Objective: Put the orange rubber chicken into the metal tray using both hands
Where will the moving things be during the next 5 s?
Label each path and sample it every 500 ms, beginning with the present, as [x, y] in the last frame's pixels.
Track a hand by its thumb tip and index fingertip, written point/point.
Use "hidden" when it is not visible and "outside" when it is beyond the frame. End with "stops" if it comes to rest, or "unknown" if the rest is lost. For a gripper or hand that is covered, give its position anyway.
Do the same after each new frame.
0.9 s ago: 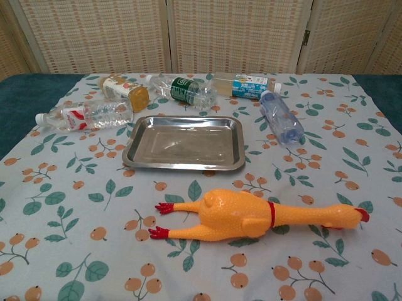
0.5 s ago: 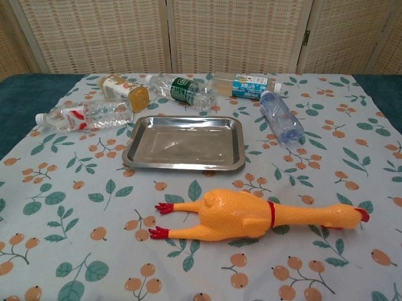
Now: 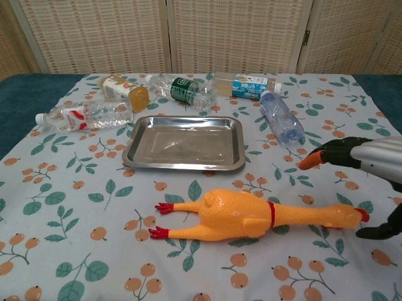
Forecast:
orange rubber chicken: [251, 217] [251, 217] [246, 213] [220, 184] [188, 151] [179, 134] [175, 127] [171, 124] [165, 122] [156, 122] [154, 128]
left robot hand: outside outside outside outside [26, 205]/[80, 135] [59, 186]/[101, 113] [73, 162]/[107, 98] [82, 144]/[113, 86] [85, 137]/[114, 79] [94, 145]/[127, 90] [105, 146]/[127, 102]
right robot hand: [357, 234]/[300, 167] [310, 233]/[280, 193] [282, 227]/[270, 201] [255, 194]/[249, 171] [222, 161]/[219, 136] [200, 152]/[200, 124] [199, 142]/[200, 116] [194, 139]/[195, 113] [189, 136]/[192, 110] [185, 130]/[187, 106] [182, 132]/[185, 108]

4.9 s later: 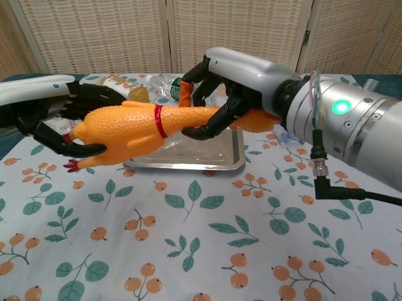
orange rubber chicken: [154, 128] [152, 126] [150, 131] [150, 135] [151, 132] [152, 129] [153, 129] [169, 114] [186, 105] [182, 120] [193, 132]
left robot hand: [106, 148]/[128, 102] [105, 139]/[124, 100] [103, 150]/[129, 106] [104, 158]/[129, 112] [107, 148]/[122, 110] [107, 143]/[123, 107] [106, 145]/[136, 98] [86, 133]/[119, 82] [53, 96]/[73, 41] [46, 92]/[63, 36] [47, 104]/[66, 50]
right robot hand: [182, 131]/[185, 107] [182, 135]/[184, 110] [181, 137]/[183, 113] [182, 136]/[184, 113] [184, 135]/[185, 111] [185, 134]/[187, 109] [188, 129]/[191, 105] [200, 119]/[205, 97] [212, 115]/[219, 95] [205, 130]/[212, 114] [209, 139]/[208, 110]

